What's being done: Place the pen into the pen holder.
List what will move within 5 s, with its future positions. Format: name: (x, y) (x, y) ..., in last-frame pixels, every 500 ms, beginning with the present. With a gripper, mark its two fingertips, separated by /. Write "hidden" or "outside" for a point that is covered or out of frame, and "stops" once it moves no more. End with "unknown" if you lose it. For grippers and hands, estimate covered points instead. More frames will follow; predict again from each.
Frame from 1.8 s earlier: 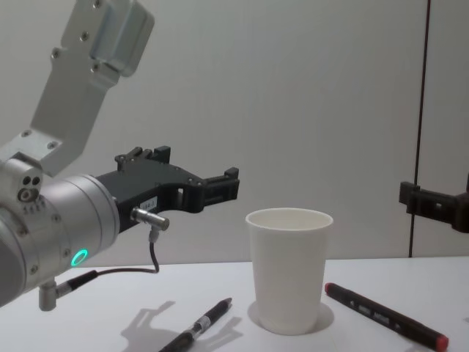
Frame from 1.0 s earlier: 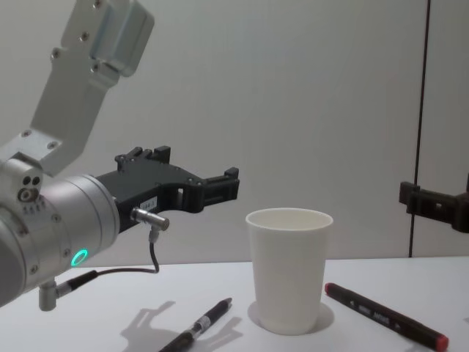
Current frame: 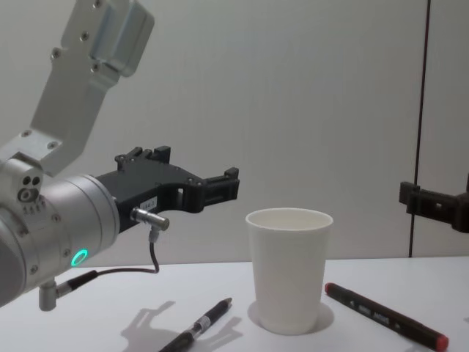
right gripper: (405, 194)/(468, 183) (405, 194)/(468, 183) (405, 194)/(468, 183) (405, 194)/(468, 183) (403, 196)/(468, 185) (400, 207)/(459, 195) (396, 219)/(450, 205) (376, 228)/(431, 213) (360, 249)/(416, 234) (347, 272)/(402, 256) (334, 292)/(387, 275)

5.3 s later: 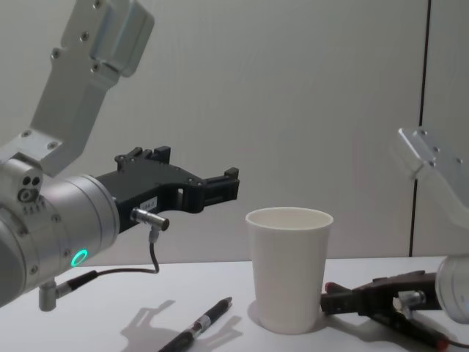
black marker with red ends: (386, 316) (386, 316) (386, 316) (387, 316) (388, 316) (388, 316) (387, 317) (384, 320) (392, 301) (408, 244) (407, 172)
right gripper: (326, 304)/(379, 287) (324, 305)/(370, 291) (325, 305)/(363, 293) (327, 304)/(361, 294) (329, 303)/(358, 295) (333, 302)/(356, 296) (337, 302)/(354, 296) (340, 302)/(353, 297) (349, 284)/(362, 279) (365, 229)/(378, 223) (365, 154)/(378, 148)

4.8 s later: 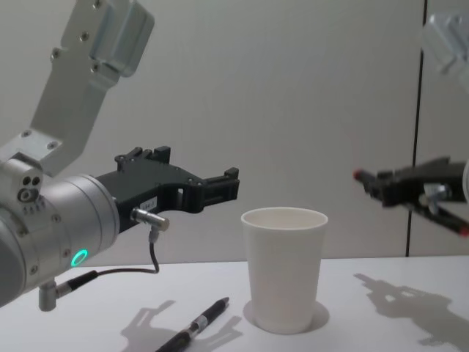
black marker with red ends: (412, 203) (399, 126) (385, 70) (368, 105) (321, 119) (303, 116) (307, 118) (310, 116) (300, 125) (285, 137) (281, 146)
right gripper: (369, 186)/(383, 180) (358, 106)/(372, 100) (346, 45)/(361, 39) (330, 81)/(345, 73) (287, 95)/(303, 88) (270, 90)/(286, 84) (274, 87)/(290, 81) (278, 83)/(295, 78) (272, 90)/(289, 86) (261, 102)/(278, 98) (257, 110)/(275, 107)

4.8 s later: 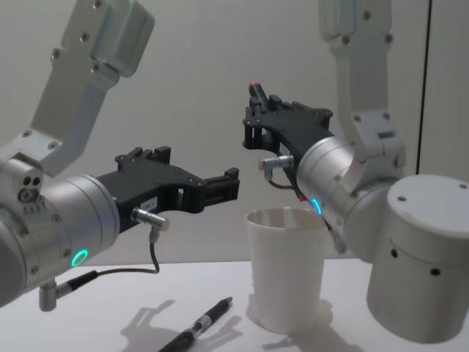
black marker with red ends: (279, 142) (283, 152) (279, 165) (277, 180) (280, 198) (283, 217) (283, 234) (274, 242) (269, 248) stops
right gripper: (256, 106)/(273, 103) (259, 115)/(277, 112) (255, 129)/(272, 126) (250, 142)/(269, 138) (249, 150)/(274, 145) (248, 158)/(280, 152) (244, 165)/(287, 156) (243, 159)/(306, 146) (296, 129)/(369, 114) (354, 135)/(424, 118) (394, 173)/(456, 152)

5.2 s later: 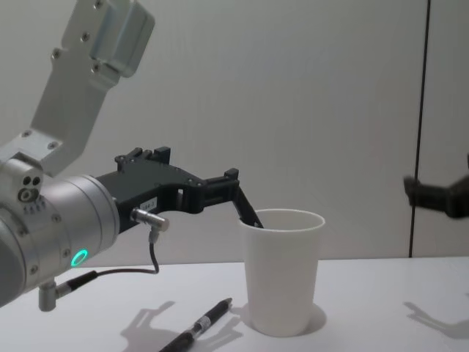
left gripper: (164, 156)/(233, 182) (164, 156)/(233, 182) (164, 156)/(233, 182) (164, 156)/(233, 182) (164, 156)/(233, 182) (166, 167)/(235, 194) (163, 182)/(232, 209) (151, 200)/(223, 224) (160, 227)/(231, 250) (170, 256)/(240, 280) (164, 288)/(234, 315)
right gripper: (410, 188)/(468, 165) (420, 209)/(468, 191) (430, 230)/(468, 217) (424, 224)/(468, 213) (408, 199)/(468, 188) (405, 194)/(468, 183) stops

